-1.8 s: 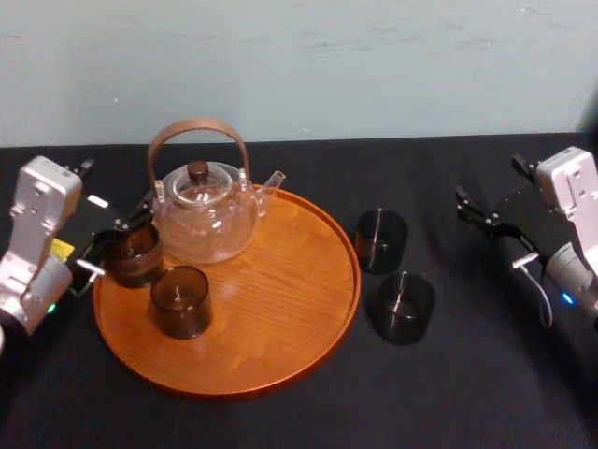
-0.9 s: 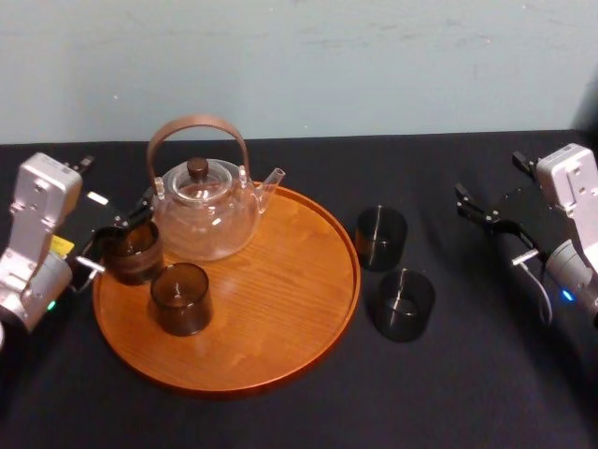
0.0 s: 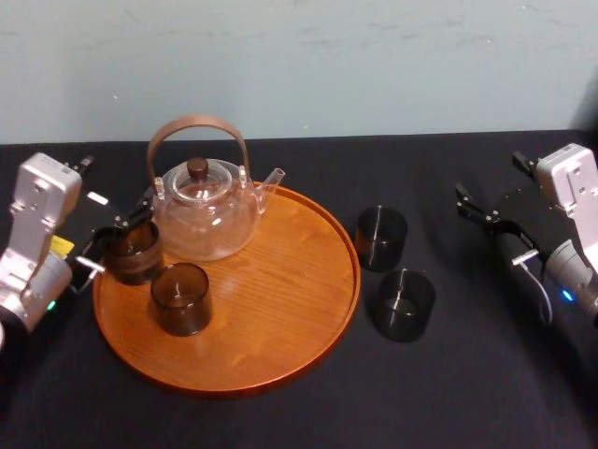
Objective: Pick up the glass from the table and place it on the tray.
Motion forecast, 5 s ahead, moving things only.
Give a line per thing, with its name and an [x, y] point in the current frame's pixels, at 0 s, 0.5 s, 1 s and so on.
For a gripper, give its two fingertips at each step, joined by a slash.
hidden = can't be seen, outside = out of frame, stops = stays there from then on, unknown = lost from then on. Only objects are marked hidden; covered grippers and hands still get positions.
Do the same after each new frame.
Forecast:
robot's right gripper: [460, 181]/[514, 154] [451, 191]/[502, 162] [419, 231]/[466, 194] [395, 277]/[438, 238] [395, 284]/[436, 245] [397, 291]/[439, 253] [396, 301]/[436, 265] [397, 306]/[436, 271] [396, 307]/[436, 273] [387, 304]/[425, 272] [380, 305]/[418, 273]

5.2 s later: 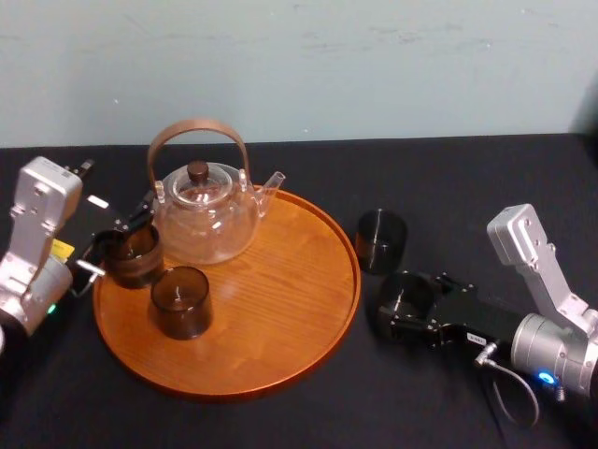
smoky glass cup: [405, 307] [406, 307] [378, 299] [330, 291] [279, 293] [262, 301] [263, 311] [264, 319] stops
robot's right gripper: [381, 303]/[416, 274] [382, 302]/[417, 273] [364, 298]/[397, 267] [301, 295]/[333, 259] [246, 292]/[277, 255] [241, 309]/[270, 273] [243, 320]/[272, 285] [239, 322]/[269, 287] [240, 323]/[272, 284] [242, 310]/[274, 268] [258, 303]/[291, 258]

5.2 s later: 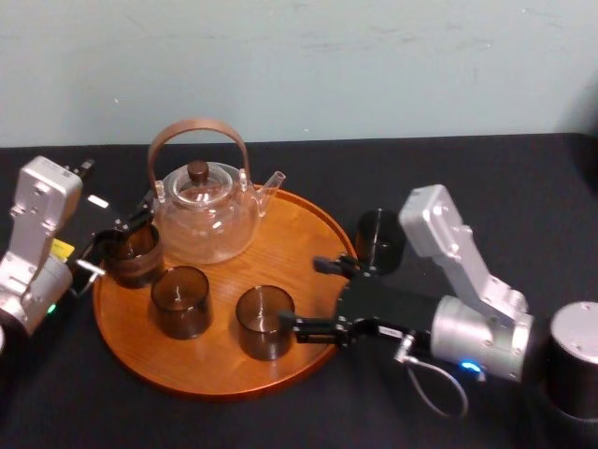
smoky glass cup: [380, 240] [380, 240] [380, 240] [380, 240] [380, 240] [380, 240] [380, 240] [381, 237] [382, 234] [383, 230] [385, 227]
robot's right gripper: [279, 304]/[314, 257] [350, 300]/[389, 257] [395, 271]/[436, 241] [403, 255]/[444, 230] [402, 256]/[443, 230] [398, 251]/[437, 225] [391, 234]/[429, 210] [377, 235]/[413, 211] [372, 233]/[408, 209] [367, 227]/[402, 204] [364, 224]/[398, 202]

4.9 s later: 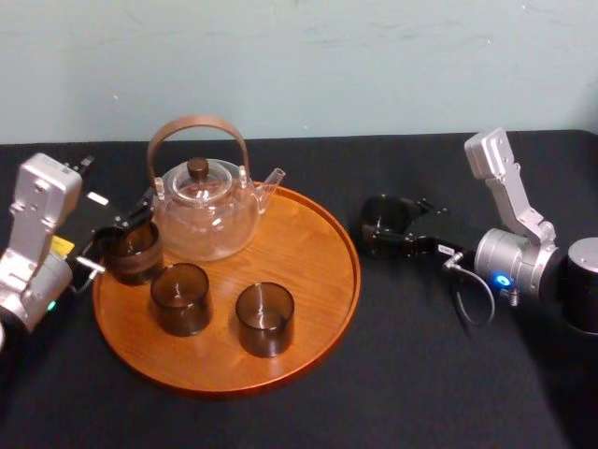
smoky glass cup: [385, 227] [384, 226] [385, 226] [385, 226] [386, 225] [377, 218] [334, 214] [304, 227] [300, 239] stops
robot's right gripper: [364, 224]/[399, 201] [362, 227]/[397, 204] [364, 225]/[395, 204] [364, 225]/[396, 204] [364, 225]/[396, 204] [357, 215]/[388, 194] [311, 215]/[340, 188] [282, 229]/[309, 202] [279, 243]/[305, 215] [277, 250]/[305, 219] [278, 232]/[307, 197]

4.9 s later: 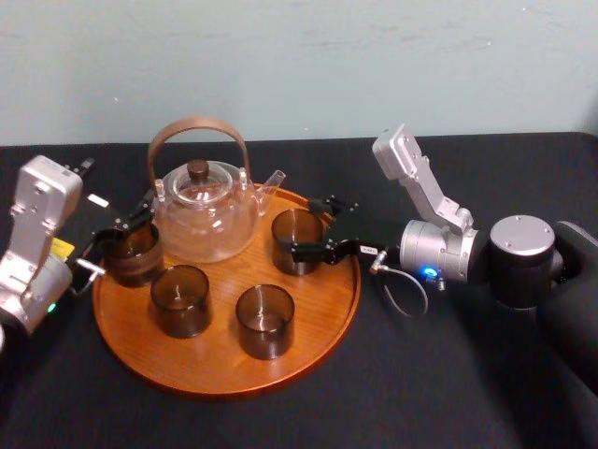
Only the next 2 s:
robot's right gripper: [278, 233]/[306, 199] [300, 215]/[331, 182] [362, 202]/[397, 174] [392, 203]/[430, 180] [392, 203]/[430, 181]

